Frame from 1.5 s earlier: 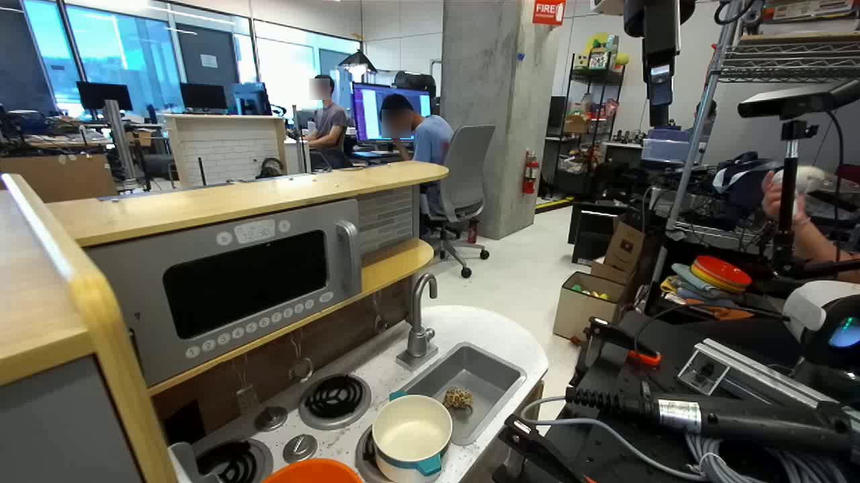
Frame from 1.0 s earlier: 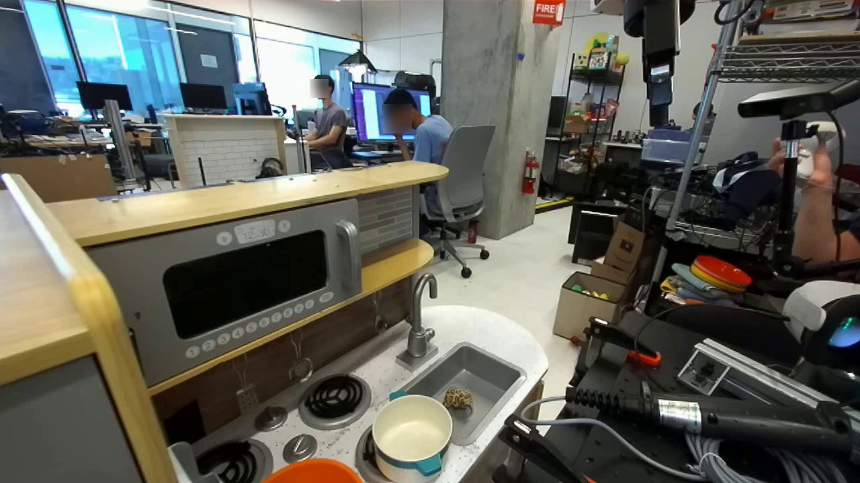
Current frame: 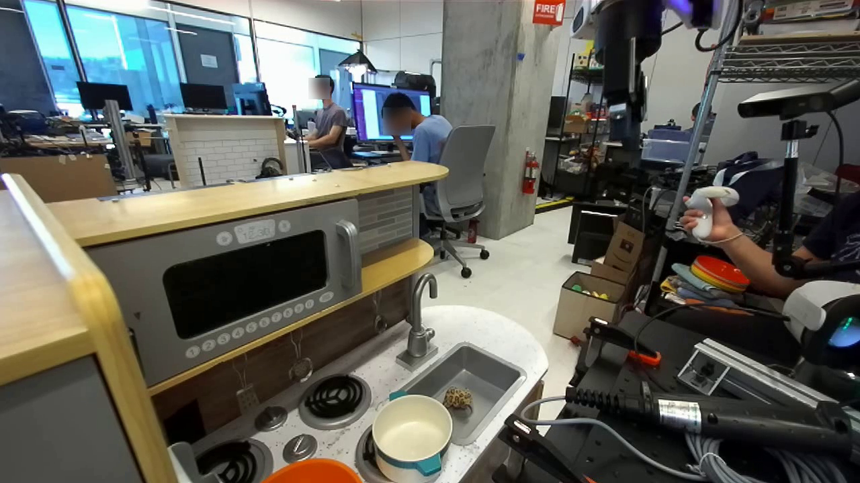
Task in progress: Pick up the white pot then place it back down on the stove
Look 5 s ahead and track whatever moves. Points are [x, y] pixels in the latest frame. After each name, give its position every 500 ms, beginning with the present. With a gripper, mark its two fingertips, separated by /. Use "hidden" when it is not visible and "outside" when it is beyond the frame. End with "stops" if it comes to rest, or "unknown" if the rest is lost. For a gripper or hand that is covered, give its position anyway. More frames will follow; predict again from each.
white pot with teal handles: [413, 437] [413, 437] [413, 437] [413, 437] [413, 437] [413, 437] [413, 437] [413, 437] [409, 433] [403, 420] [424, 424]
gripper: [631, 153]/[620, 144] [577, 219]/[558, 227] [544, 270]/[523, 288] [509, 299]/[483, 321] [480, 337]/[448, 363] [470, 363]/[437, 391] [463, 384]/[430, 415] [454, 394]/[426, 422] [443, 408]/[434, 417] [419, 386]/[418, 388] [430, 392]/[430, 394]

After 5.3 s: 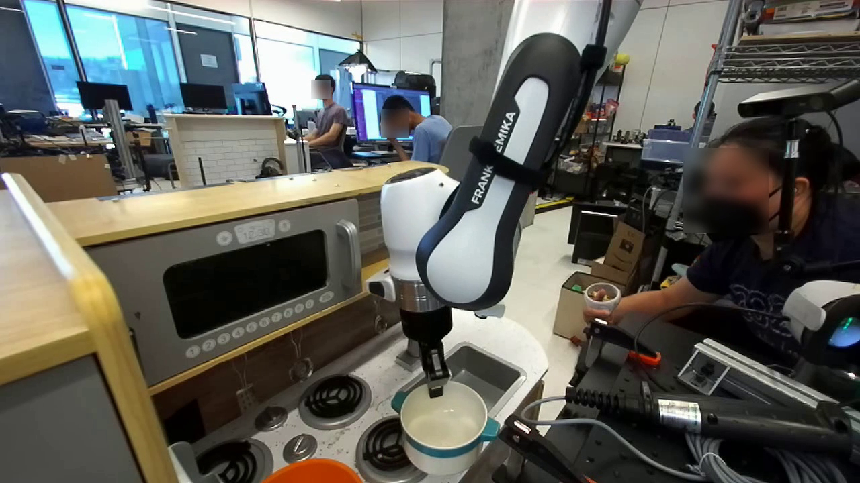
white pot with teal handles: [443, 427] [452, 404] [454, 412] [450, 421] [438, 427] [426, 432] [415, 434] [403, 436] stops
gripper: [436, 391]/[436, 394] [432, 374]/[434, 376] [430, 381]/[432, 382] [432, 390]/[434, 392] [433, 388]/[434, 390] [426, 396]/[425, 399] [408, 398]/[408, 401] [411, 392]/[409, 406] [412, 362]/[408, 398] [457, 340]/[454, 378] [497, 301]/[487, 334]

